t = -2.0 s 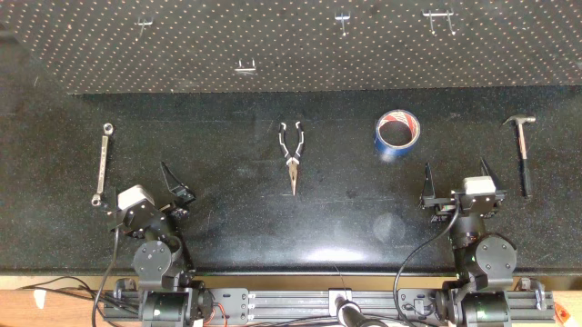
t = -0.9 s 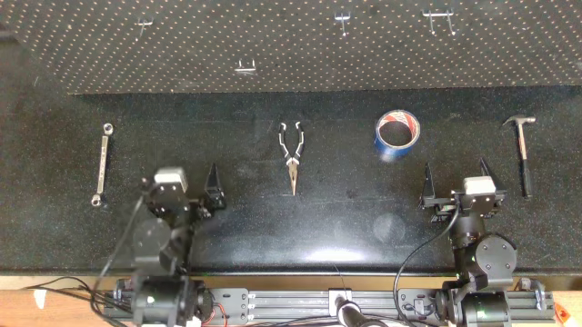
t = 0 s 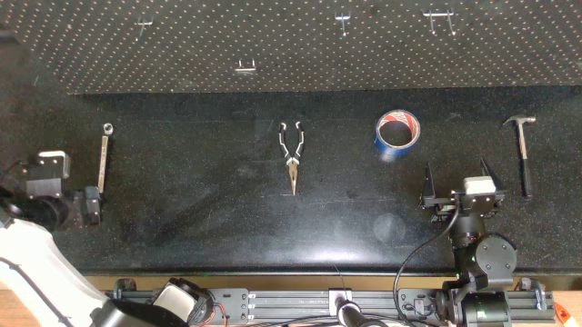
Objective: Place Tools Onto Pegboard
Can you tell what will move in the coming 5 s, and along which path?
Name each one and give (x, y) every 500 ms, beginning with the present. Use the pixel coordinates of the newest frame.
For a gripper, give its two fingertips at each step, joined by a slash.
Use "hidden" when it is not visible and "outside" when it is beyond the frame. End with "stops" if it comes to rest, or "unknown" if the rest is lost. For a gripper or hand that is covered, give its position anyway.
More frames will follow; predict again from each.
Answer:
silver ring wrench: (103, 164) (103, 164) (103, 164) (102, 164) (87, 158) (96, 128) (138, 92) (140, 83) (141, 80) (151, 69) (163, 56)
left gripper: (51, 193)/(99, 191) (69, 178)/(105, 175) (81, 168)/(107, 165) (92, 160)/(107, 157) (83, 154)/(90, 152) (92, 126)/(100, 125) (134, 94)/(143, 94) (135, 85)/(145, 84) (135, 82)/(146, 81) (128, 109)/(158, 107) (118, 144)/(173, 142)

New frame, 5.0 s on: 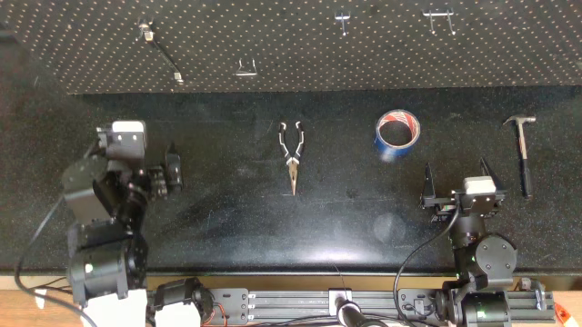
black and white pliers: (292, 154) (292, 154) (292, 154) (292, 154) (292, 154) (292, 154) (292, 154) (292, 154) (270, 134) (243, 109) (216, 84)
left gripper: (118, 144)/(173, 142) (193, 151)/(243, 149) (256, 153)/(301, 152) (269, 145)/(309, 145) (274, 148)/(311, 148) (275, 148)/(309, 148) (277, 146)/(308, 146) (278, 144)/(307, 144) (255, 124)/(284, 121) (227, 100)/(257, 93) (198, 76)/(229, 65)

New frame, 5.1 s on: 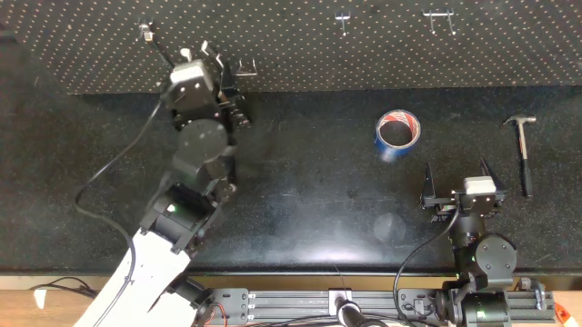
black and white pliers: (210, 79) (225, 72) (226, 47) (232, 49) (230, 43) (235, 46) (244, 62) stops
left gripper: (193, 71)/(224, 59) (207, 56)/(243, 56) (206, 28)/(243, 29) (214, 31)/(248, 33) (209, 24)/(245, 25) (214, 27)/(250, 29) (157, 72)/(210, 72) (146, 144)/(202, 142) (157, 164)/(210, 162) stops
right gripper: (427, 162)/(482, 157) (427, 162)/(482, 157) (427, 162)/(482, 157) (427, 162)/(482, 157) (427, 162)/(482, 157) (427, 162)/(482, 157) (427, 162)/(482, 157) (427, 162)/(482, 157) (427, 162)/(482, 157) (427, 162)/(482, 157) (416, 126)/(472, 107)

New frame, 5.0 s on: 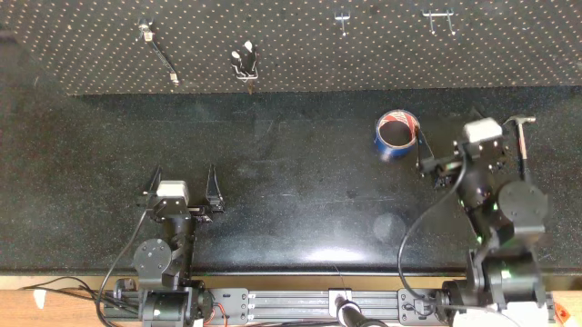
blue tape roll: (397, 134) (397, 134) (398, 135) (398, 136) hidden (354, 39) (346, 37) (342, 35) stops
right gripper: (416, 126)/(472, 107) (367, 136)/(417, 132) (373, 143)/(417, 139) (379, 133)/(418, 129) (362, 95)/(402, 86) (331, 59)/(371, 45) (324, 62)/(370, 47) (367, 95)/(420, 83) (489, 163)/(537, 169) (500, 164)/(537, 168) (510, 165)/(537, 168)

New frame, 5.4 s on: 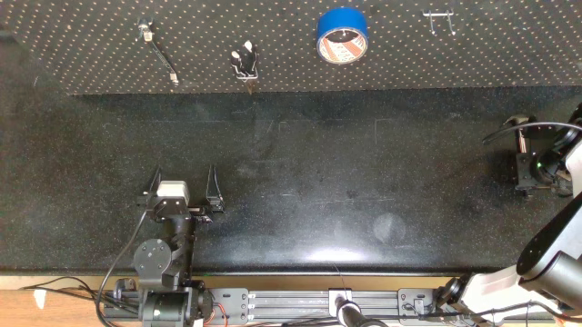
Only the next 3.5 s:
claw hammer with black handle: (523, 153) (522, 153) (523, 112) (457, 64) (442, 60) (436, 40) stops
right gripper: (518, 166)/(537, 167) (519, 166)/(531, 166) (518, 128)/(527, 129) (453, 88)/(462, 88) (438, 82)/(447, 82) (424, 101)/(468, 96) (425, 150)/(483, 136) (436, 155)/(488, 151)

